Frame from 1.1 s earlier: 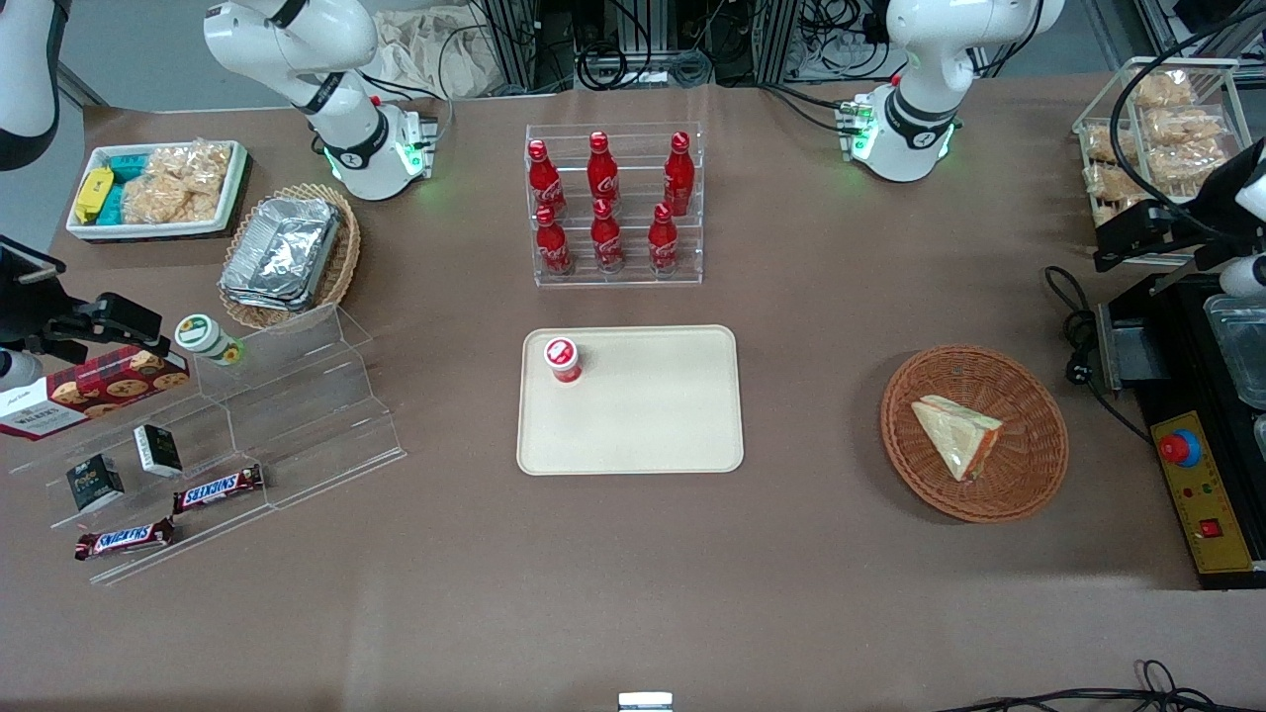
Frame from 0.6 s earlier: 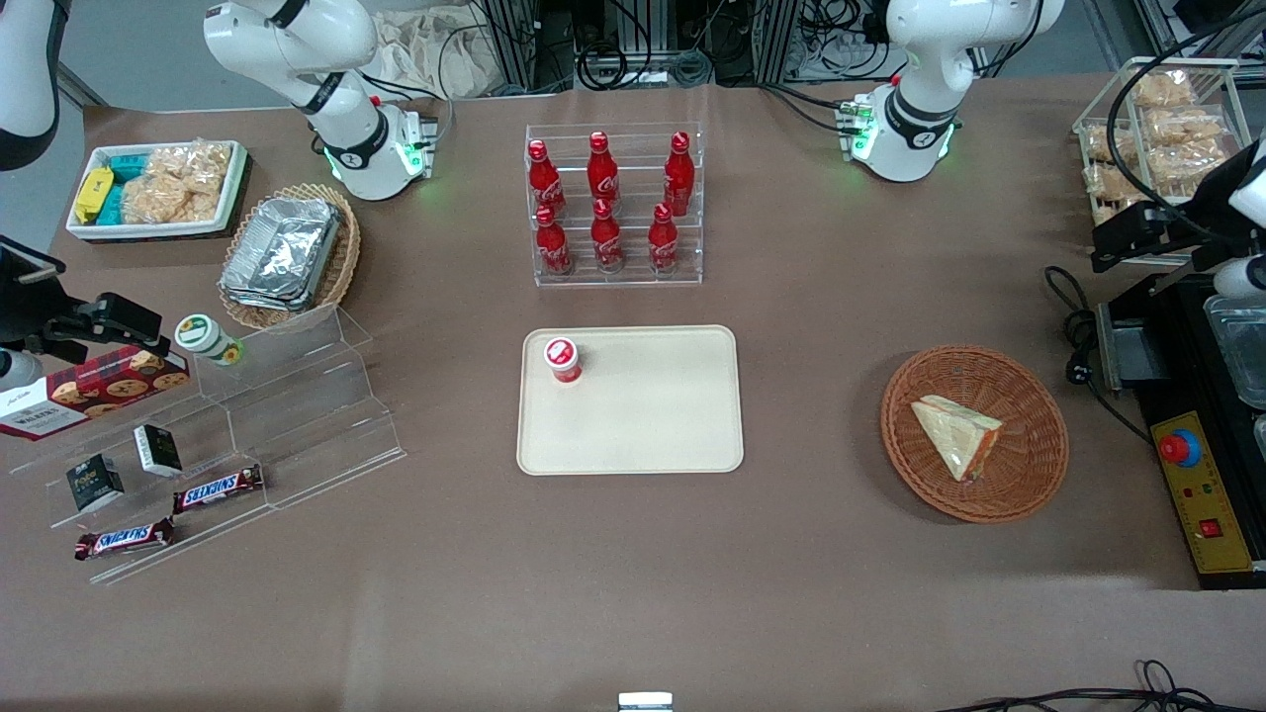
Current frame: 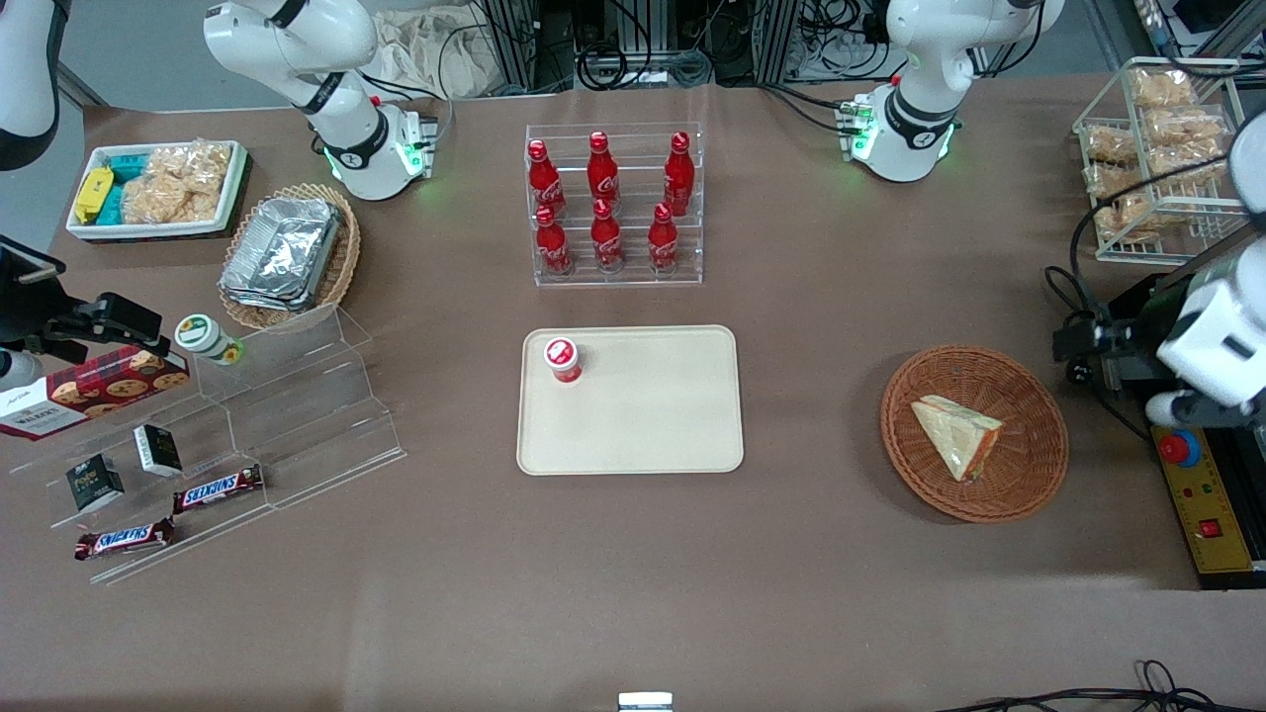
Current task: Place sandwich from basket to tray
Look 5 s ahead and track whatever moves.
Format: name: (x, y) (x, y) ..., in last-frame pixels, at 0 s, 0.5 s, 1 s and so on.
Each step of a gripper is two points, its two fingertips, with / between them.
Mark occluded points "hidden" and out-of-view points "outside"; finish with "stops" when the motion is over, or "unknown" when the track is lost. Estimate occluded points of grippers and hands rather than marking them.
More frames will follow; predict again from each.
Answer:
wrapped triangular sandwich: (957, 433) (957, 433) (957, 433) (957, 433) (957, 433) (959, 433) (971, 411) (883, 368) (795, 325) (732, 295) hidden
gripper: (1056, 368)/(1134, 366) (997, 426)/(1064, 422) (960, 438)/(1019, 433) (962, 448)/(1012, 430) (958, 448)/(1001, 432) (973, 447)/(985, 443) (1011, 410)/(1020, 408) (997, 306)/(1009, 304) (822, 246)/(834, 245) (705, 313)/(714, 312) (683, 386)/(690, 385)

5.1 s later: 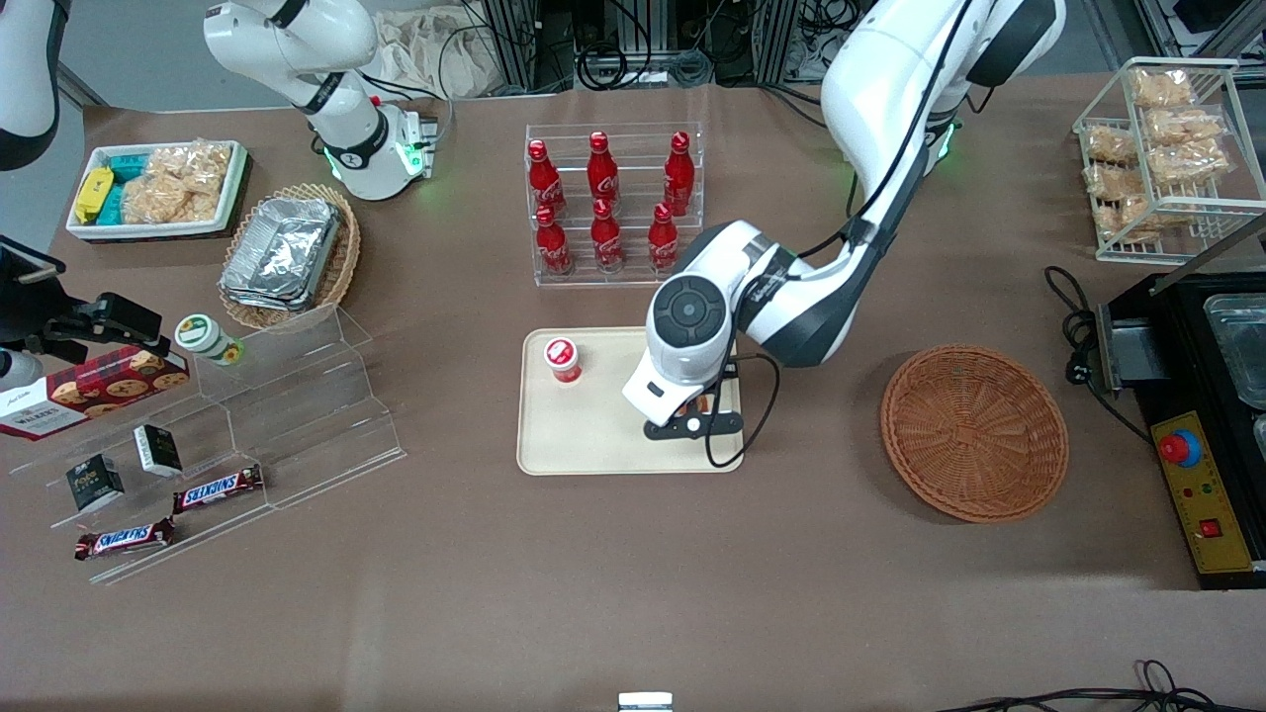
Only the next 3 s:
gripper: (685, 391)/(692, 390) (682, 402)/(691, 402) (662, 407)/(706, 407) (710, 363)/(779, 358) (865, 341)/(946, 341) (975, 341)/(1058, 343) (1023, 318)/(1108, 319)

